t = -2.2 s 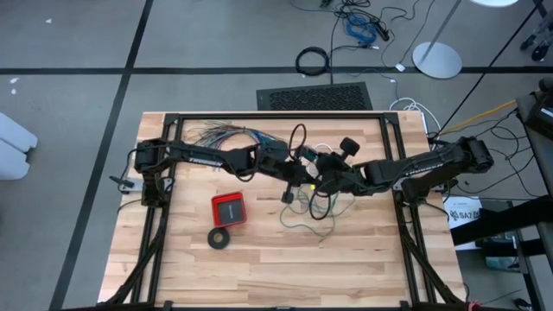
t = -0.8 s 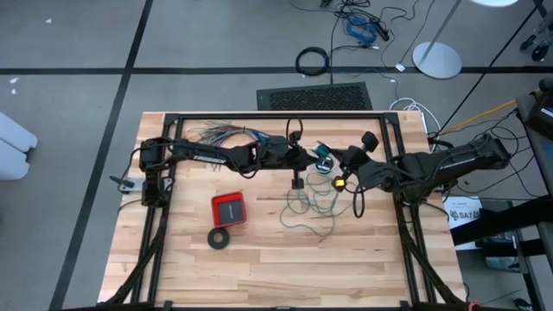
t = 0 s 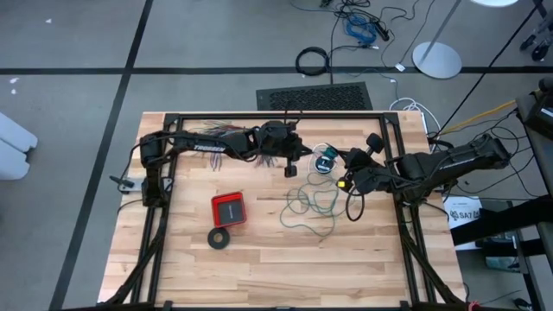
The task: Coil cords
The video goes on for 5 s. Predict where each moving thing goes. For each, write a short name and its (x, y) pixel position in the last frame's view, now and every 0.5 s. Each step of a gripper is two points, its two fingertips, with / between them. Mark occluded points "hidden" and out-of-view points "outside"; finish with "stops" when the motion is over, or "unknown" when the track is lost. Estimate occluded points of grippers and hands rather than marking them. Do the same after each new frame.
spool of green wire: (330, 153) (329, 156) (329, 159) (329, 158) (329, 154) (334, 143) (338, 136) (341, 133) stops
robot's left gripper: (312, 150)/(312, 152) (311, 163)/(311, 169) (324, 177)/(323, 183) (333, 177)/(332, 184) (334, 178)/(333, 182) (318, 188)/(318, 188) (311, 197)/(311, 197) (310, 201)/(308, 207) (303, 192)/(298, 204) (285, 177)/(281, 190) (275, 162)/(272, 175)
robot's right gripper: (339, 152)/(339, 152) (339, 153)/(339, 153) (338, 156)/(338, 156) (338, 155)/(338, 155) (335, 154)/(335, 154) (340, 144)/(340, 144) (350, 133)/(350, 133) (353, 130)/(353, 130) stops

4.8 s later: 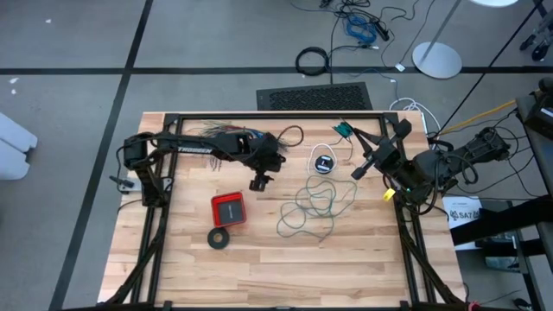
robot's left gripper: (277, 167)/(273, 180) (276, 154)/(273, 168) (295, 155)/(291, 170) (328, 156)/(326, 172) (333, 160)/(331, 176) stops

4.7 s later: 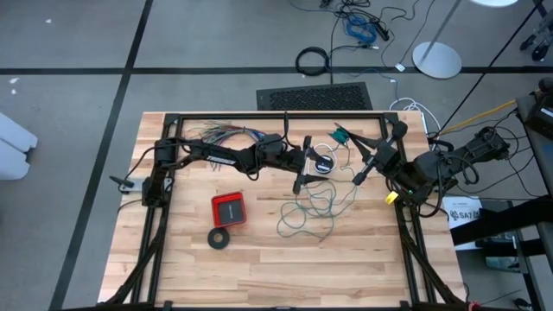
spool of green wire: (340, 136) (340, 136) (340, 136) (337, 137) (333, 139) (331, 140) (330, 140) (328, 144) (329, 149) (330, 155) (334, 161)
robot's left gripper: (331, 164)/(328, 179) (331, 160)/(328, 175) (331, 158)/(328, 174) (331, 151)/(330, 167) (337, 155)/(335, 171) (341, 155)/(339, 170) (341, 158)/(338, 173) (336, 146)/(335, 156) (335, 146)/(335, 151) (329, 135)/(329, 135) (318, 130)/(318, 130)
robot's right gripper: (350, 135)/(350, 135) (350, 135)/(350, 135) (350, 135)/(350, 135) (347, 137)/(347, 137) (341, 142)/(341, 142) (340, 141)/(340, 141) (339, 141)/(339, 141) (339, 142)/(339, 142) (339, 142)/(339, 142) (342, 152)/(342, 152) (344, 157)/(344, 157)

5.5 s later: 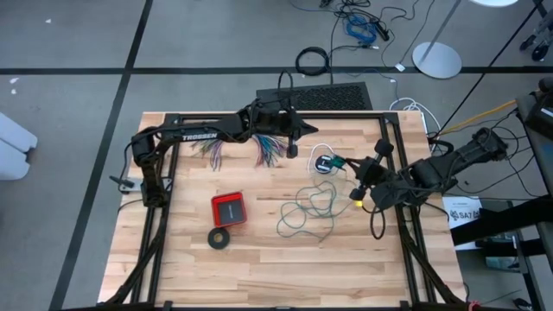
spool of green wire: (337, 162) (335, 160) (332, 158) (330, 158) (329, 158) (331, 161) (336, 164) (337, 153) (335, 140) (332, 138) (332, 135)
robot's left gripper: (317, 129)/(317, 129) (313, 149)/(312, 152) (323, 175)/(322, 184) (336, 181)/(334, 190) (334, 179)/(333, 185) (329, 162)/(329, 162) (320, 138)/(320, 138) (323, 147)/(323, 147) (329, 152)/(329, 152) (333, 159)/(333, 159) (335, 153)/(336, 155)
robot's right gripper: (346, 160)/(346, 160) (344, 158)/(344, 158) (342, 156)/(342, 156) (339, 154)/(339, 154) (338, 154)/(338, 154) (339, 161)/(339, 161) (347, 162)/(347, 162) (346, 151)/(346, 151) (346, 141)/(346, 141) (343, 139)/(343, 139) (342, 137)/(342, 137)

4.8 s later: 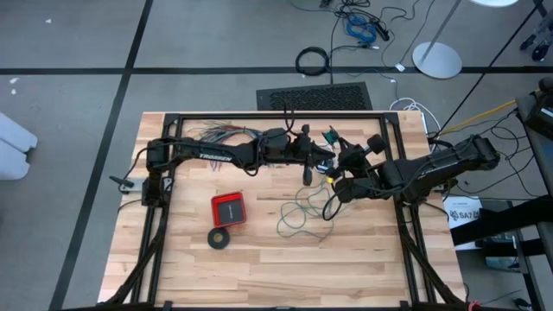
spool of green wire: (330, 136) (334, 133) (338, 132) (334, 134) (338, 136) (343, 136) (346, 133) (345, 133) (344, 134) (343, 135) (340, 143)
robot's left gripper: (335, 155)/(335, 156) (336, 152)/(336, 153) (337, 155)/(337, 157) (341, 160)/(341, 161) (338, 151)/(338, 153) (335, 142)/(336, 147) (335, 156)/(334, 161) (337, 165)/(335, 173) (337, 167)/(336, 176) (337, 166)/(336, 173) (336, 166)/(336, 166)
robot's right gripper: (341, 138)/(341, 138) (345, 136)/(345, 136) (348, 135)/(348, 135) (345, 135)/(345, 135) (345, 138)/(345, 138) (351, 139)/(351, 139) (355, 134)/(355, 134) (354, 134)/(354, 134) (353, 135)/(353, 135) (351, 136)/(351, 136) (348, 139)/(348, 139)

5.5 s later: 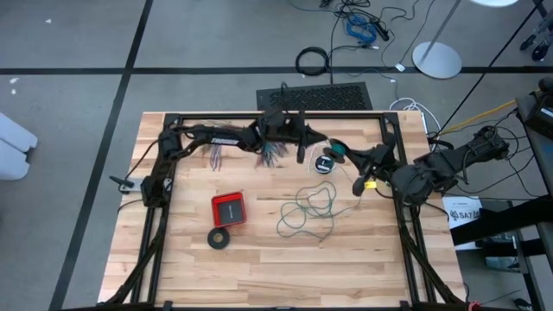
spool of green wire: (337, 151) (342, 154) (346, 148) (347, 139) (343, 132) (340, 142) (340, 149) stops
robot's left gripper: (327, 138)/(327, 138) (329, 133)/(329, 133) (330, 133)/(330, 133) (332, 140)/(332, 140) (338, 153)/(338, 153) (333, 143)/(333, 143) (325, 135)/(325, 135) (320, 135)/(320, 135) (313, 127)/(313, 127) (318, 129)/(318, 129) (326, 143)/(326, 143)
robot's right gripper: (345, 151)/(345, 151) (351, 153)/(351, 153) (358, 149)/(358, 149) (357, 139)/(357, 139) (353, 132)/(353, 132) (350, 142)/(350, 142) (349, 152)/(349, 152) (351, 153)/(351, 153) (357, 150)/(357, 150) (356, 152)/(356, 152) (351, 147)/(351, 147)

